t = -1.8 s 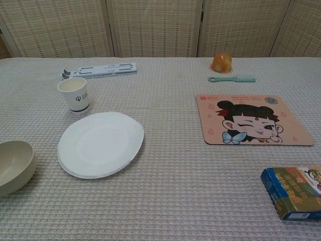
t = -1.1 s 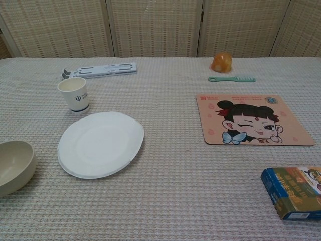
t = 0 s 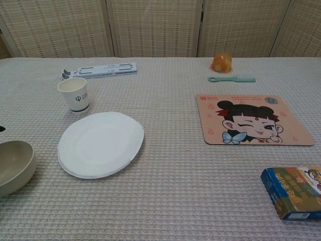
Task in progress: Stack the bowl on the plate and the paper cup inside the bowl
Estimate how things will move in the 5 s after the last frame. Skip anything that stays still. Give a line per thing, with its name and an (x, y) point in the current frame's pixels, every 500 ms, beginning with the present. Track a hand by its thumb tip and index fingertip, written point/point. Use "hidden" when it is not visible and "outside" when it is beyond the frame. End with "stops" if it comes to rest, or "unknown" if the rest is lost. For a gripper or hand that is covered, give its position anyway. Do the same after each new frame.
beige bowl: (5, 168) (5, 168) (5, 168) (5, 168) (5, 168) (6, 166) (6, 161) (6, 145) (31, 120) (68, 111) (93, 117)
five-fingered robot hand: outside (0, 196)/(9, 164) (0, 199)/(3, 170) outside outside outside outside outside (39, 138)/(33, 130) (58, 138)/(52, 130) (83, 141)/(79, 133)

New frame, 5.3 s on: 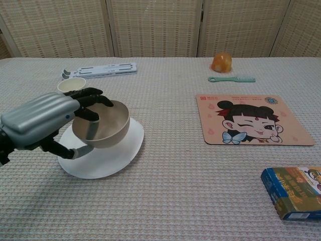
beige bowl: (101, 124) (103, 128) (104, 129) (104, 129) stops
five-fingered robot hand: (93, 147)/(90, 139) (97, 150)/(94, 141) (97, 150)/(95, 142) (94, 153)/(97, 140) (83, 156)/(97, 129) (57, 132)/(78, 96) (52, 101)/(73, 68) (68, 89)/(89, 61) (73, 87)/(92, 64) (70, 92)/(90, 70) (66, 96)/(86, 74)

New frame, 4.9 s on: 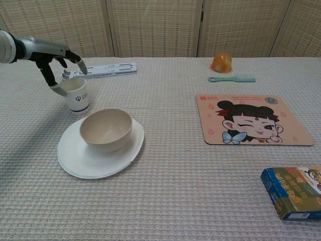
white paper cup with blue logo: (75, 95) (75, 95) (74, 95) (76, 94) (70, 79) (68, 80) (96, 104) (104, 111) (106, 118) (107, 122) (105, 124)
five-fingered robot hand: (67, 95)/(86, 74) (65, 98)/(84, 77) (65, 101)/(79, 81) (68, 99)/(81, 79) (60, 85)/(76, 60) (54, 87)/(73, 56) (84, 111)/(100, 80) (96, 118)/(110, 90) (99, 126)/(114, 99) (101, 131)/(119, 104) (100, 126)/(125, 85)

